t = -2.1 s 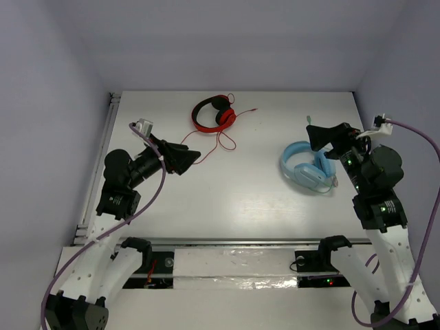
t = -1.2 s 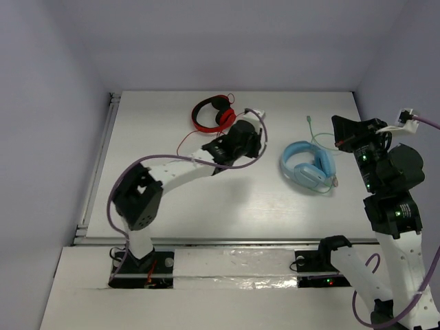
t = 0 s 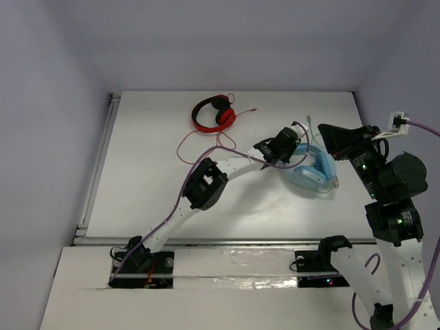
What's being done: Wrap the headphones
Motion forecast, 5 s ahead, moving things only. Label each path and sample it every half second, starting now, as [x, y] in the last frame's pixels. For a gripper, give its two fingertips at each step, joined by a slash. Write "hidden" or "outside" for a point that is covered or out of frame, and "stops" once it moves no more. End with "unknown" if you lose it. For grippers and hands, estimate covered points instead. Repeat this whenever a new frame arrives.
light blue headphones with green cable: [309, 167] [291, 171] [288, 171] [284, 170] [259, 133] [246, 111] [240, 102] [240, 98] [240, 92] [240, 88] [238, 84]
robot's left gripper: [287, 154]/[288, 154] [259, 156]/[267, 159] [260, 156]/[271, 162] [264, 156]/[265, 156] [233, 111]/[234, 112] [210, 91]/[212, 91] [213, 82]/[214, 83] [212, 71]/[213, 71] [212, 67]/[213, 67] [215, 66]/[216, 66] [212, 63]/[213, 63]
robot's right gripper: [321, 123]/[324, 123] [312, 125]/[316, 126] [310, 126]/[314, 126] [310, 129]/[310, 129] [299, 122]/[303, 120] [283, 142]/[292, 132] [273, 146]/[282, 139] [271, 146]/[278, 141] [283, 148]/[284, 147] [265, 161]/[272, 153] [253, 166]/[254, 165]

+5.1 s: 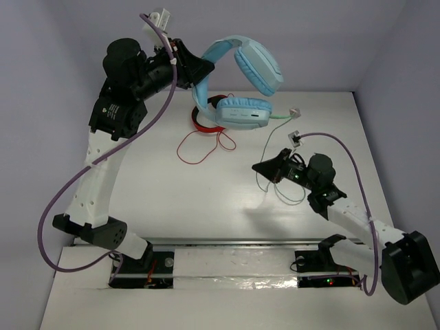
light blue headphones with green cable: [238, 84] [222, 103] [211, 123] [219, 142] [228, 172] [233, 189] [233, 195] [232, 194] [230, 175] [231, 168] [233, 167]
robot's left gripper: [211, 63]/[212, 63] [184, 103]/[186, 103] [177, 126]/[178, 125] [190, 139]/[192, 139] [203, 161]/[205, 162] [210, 169]/[211, 170] [214, 171]/[215, 171] [213, 166]/[213, 167] [206, 146]/[207, 147] [208, 141]/[209, 142] [212, 140]/[213, 141]
robot's right gripper: [253, 165]/[253, 165] [253, 163]/[253, 163] [233, 189]/[233, 189] [233, 191]/[233, 191] [245, 182]/[245, 182] [256, 169]/[258, 169] [256, 163]/[262, 161] [255, 165]/[261, 163] [253, 168]/[266, 167] [244, 172]/[257, 168] [240, 160]/[251, 155]

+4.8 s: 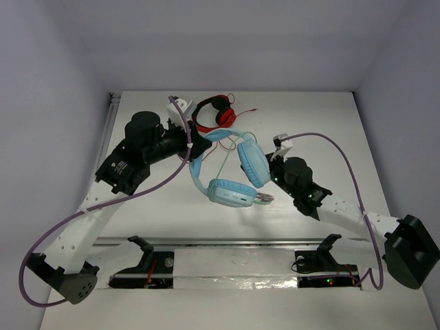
light blue headphones with green cable: [232, 168] [236, 164] [242, 142] [243, 122] [239, 102] [230, 101] [222, 116] [231, 167] [228, 195] [230, 203] [234, 207]
robot's left gripper: [210, 141]/[211, 142] [215, 135]/[216, 136] [218, 120]/[219, 120] [216, 97]/[217, 97] [205, 93]/[206, 93] [196, 95]/[197, 95] [185, 112]/[186, 112] [200, 157]/[201, 157] [203, 175]/[204, 175] [206, 183]/[207, 184] [211, 184]/[212, 184]
robot's right gripper: [243, 164]/[255, 160] [238, 159]/[247, 155] [236, 165]/[237, 165] [232, 185]/[232, 185] [226, 212]/[226, 211] [225, 226]/[225, 223] [214, 239]/[214, 239] [223, 222]/[223, 222] [246, 194]/[246, 194] [265, 173]/[265, 173] [275, 166]/[275, 166]

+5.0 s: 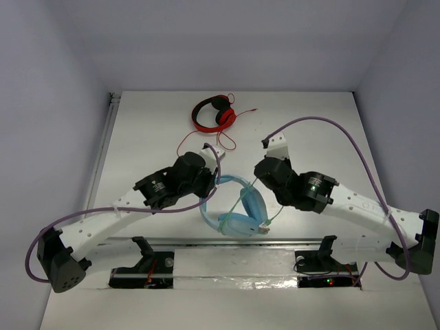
light blue headphones with green cable: [234, 207] [232, 200] [229, 195] [231, 187] [235, 175] [239, 163] [240, 153] [239, 144] [242, 147] [240, 147] [237, 152]
robot's left gripper: [212, 183]/[213, 184] [210, 176]/[211, 177] [208, 171]/[209, 172] [210, 165]/[211, 166] [212, 151]/[213, 152] [213, 143]/[214, 143] [214, 137]/[215, 137] [212, 131]/[213, 131] [215, 138]/[216, 138] [213, 146]/[215, 146] [210, 154]/[211, 153]
robot's right gripper: [276, 165]/[276, 165] [273, 169]/[273, 169] [283, 152]/[286, 152] [269, 170]/[271, 170] [250, 179]/[252, 179] [250, 185]/[252, 185] [248, 186]/[249, 186] [239, 185]/[239, 185] [229, 186]/[229, 186] [236, 178]/[235, 179] [225, 180]/[225, 182]

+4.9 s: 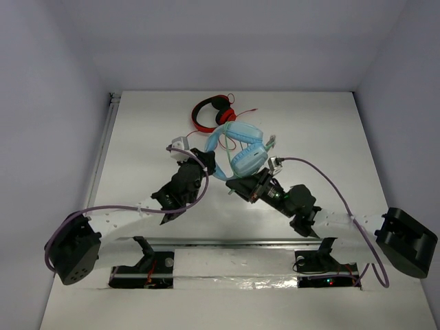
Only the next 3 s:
light blue headphones with green cable: [238, 151] [235, 155] [237, 169] [246, 180] [247, 184] stops
robot's left gripper: [210, 152]/[211, 151] [208, 160]/[209, 160] [208, 170]/[209, 170] [219, 177]/[220, 177] [220, 174]/[229, 174] [197, 146]/[221, 145] unknown
robot's right gripper: [228, 180]/[228, 181] [222, 182]/[222, 187] [220, 182]/[225, 192] [244, 165]/[254, 171] [297, 158]/[301, 159] [337, 150]/[351, 159] unknown

